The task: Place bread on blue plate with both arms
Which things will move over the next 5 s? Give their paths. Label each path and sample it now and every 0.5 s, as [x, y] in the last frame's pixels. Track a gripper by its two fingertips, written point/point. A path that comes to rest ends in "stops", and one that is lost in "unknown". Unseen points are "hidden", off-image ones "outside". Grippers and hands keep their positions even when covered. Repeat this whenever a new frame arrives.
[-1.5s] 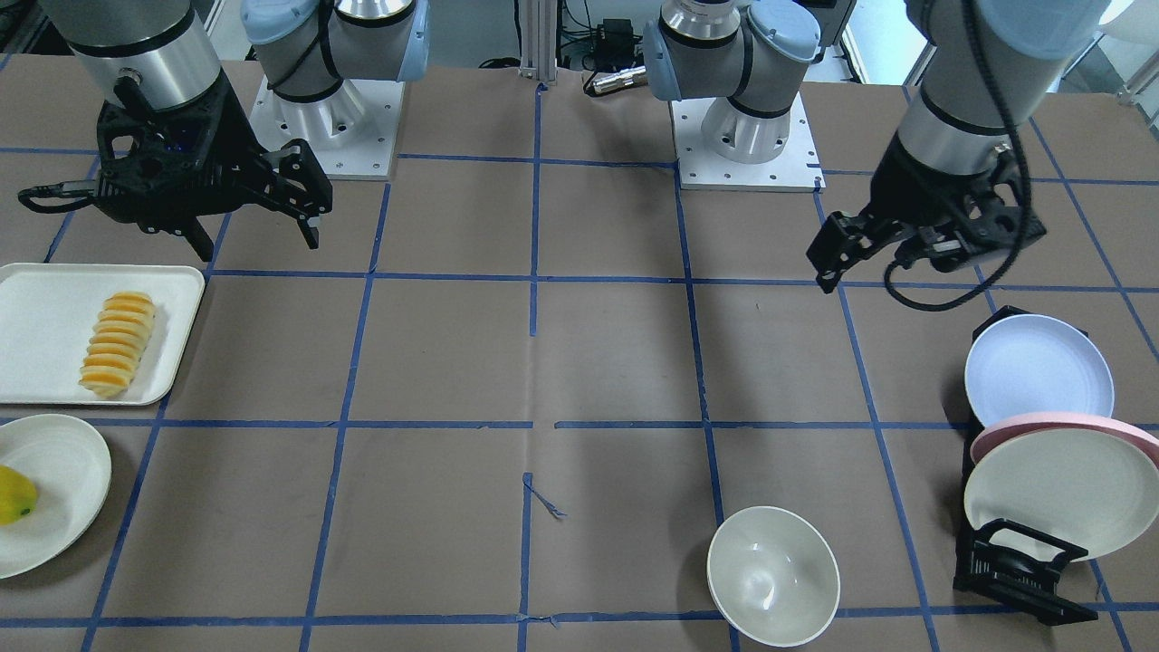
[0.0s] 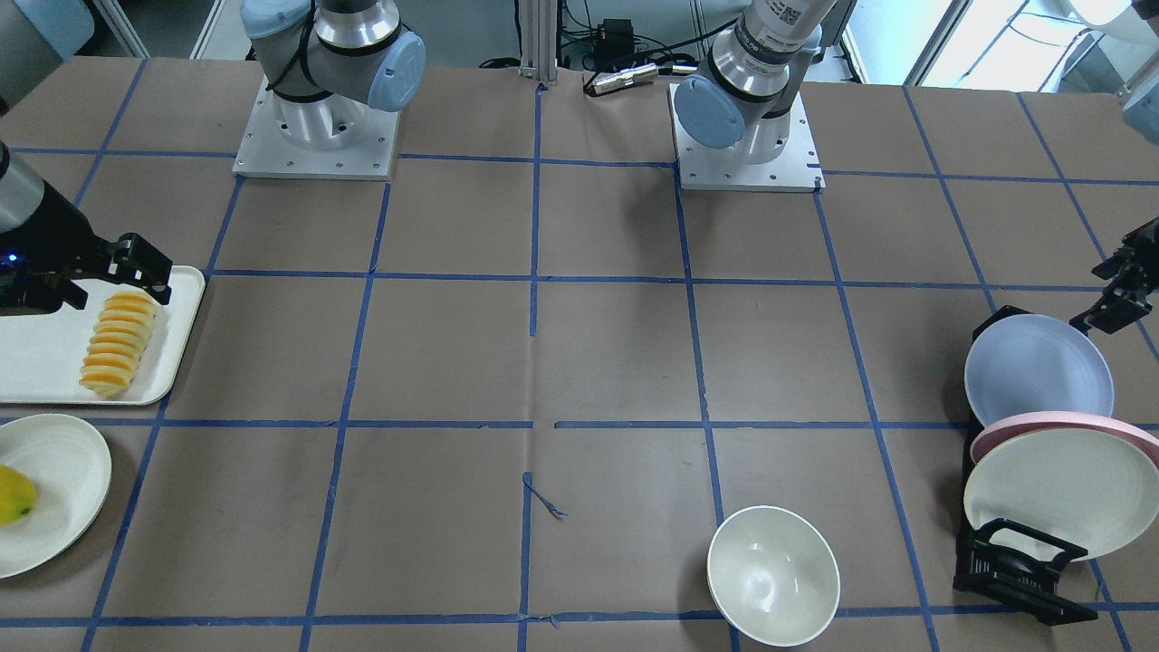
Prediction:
striped yellow bread loaf: [118, 344] [118, 344] [118, 344] [118, 344] [116, 344] [114, 344] [110, 343] [104, 341] [93, 338] [82, 335] [51, 329]
blue plate: [1038, 373] [1041, 374] [1044, 374] [1047, 375] [1046, 376] [1045, 377] [1045, 377] [1045, 377] [1040, 369] [1034, 361] [1032, 333]
robot's left gripper: [1098, 279]/[1077, 326] [1103, 318]/[1087, 363] [1083, 337]/[1076, 357] [1077, 337]/[1077, 337] [1087, 310]/[1087, 310] [1106, 249]/[1106, 249] [1101, 289]/[1100, 292] [1076, 305]/[1067, 331] [1064, 316]/[1058, 333] [1055, 316]/[1055, 316] [1055, 291]/[1055, 291]
robot's right gripper: [168, 299]/[90, 303] [140, 337]/[67, 338] [134, 352]/[66, 354] [140, 353]/[72, 356] [139, 352]/[84, 354] [144, 348]/[80, 351] [139, 341]/[78, 344] [117, 342]/[100, 343] [110, 340]/[101, 341] [92, 339]/[84, 339] [61, 331]/[53, 331]

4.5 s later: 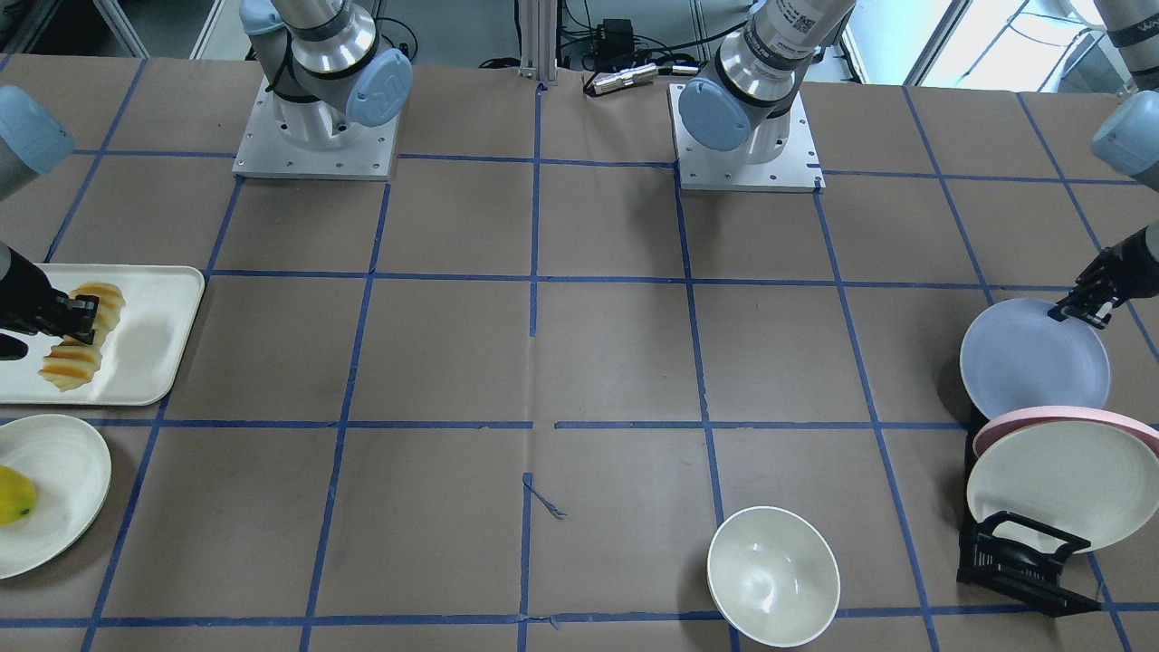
striped yellow bread loaf: [81, 335] [50, 328] [31, 319] [40, 308] [103, 296] [166, 303] [246, 327] [372, 366] [480, 394] [534, 403] [541, 413]
blue plate: [1034, 360] [1031, 333] [979, 305] [867, 301] [674, 364] [568, 401] [529, 417] stops
robot's left gripper: [1055, 315]/[1055, 315] [1056, 290]/[1056, 290] [1031, 236]/[1031, 236] [929, 255]/[929, 255] [755, 352]/[755, 352] [619, 397]/[619, 397] [600, 419]/[594, 417] [616, 439]/[563, 423] [667, 395]/[593, 380] [767, 267]/[681, 263] [796, 206]/[707, 205]
robot's right gripper: [91, 338]/[83, 339] [60, 331]/[52, 331] [23, 326]/[14, 326] [42, 313]/[32, 313] [111, 298]/[102, 298] [162, 296]/[153, 296] [240, 329]/[231, 329] [352, 355]/[344, 355] [491, 399]/[483, 398] [539, 400]/[531, 399] [559, 411]/[519, 405]

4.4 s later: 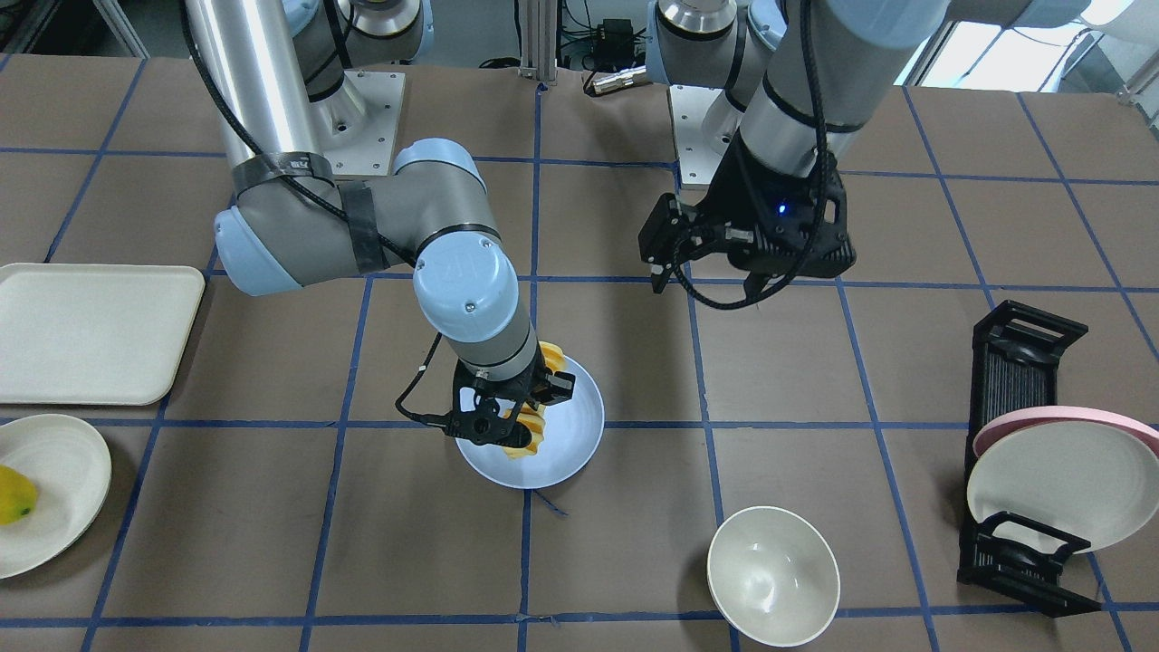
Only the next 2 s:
striped yellow bread loaf: [532, 400] [539, 411] [545, 420] stops
robot's left gripper: [743, 295]/[659, 288] [795, 211]/[706, 210] [805, 215]/[715, 215] stops
robot's right gripper: [531, 400]/[524, 399] [554, 409]/[529, 406] [544, 422]/[475, 412] [375, 373]/[284, 365] [327, 276]/[226, 268]

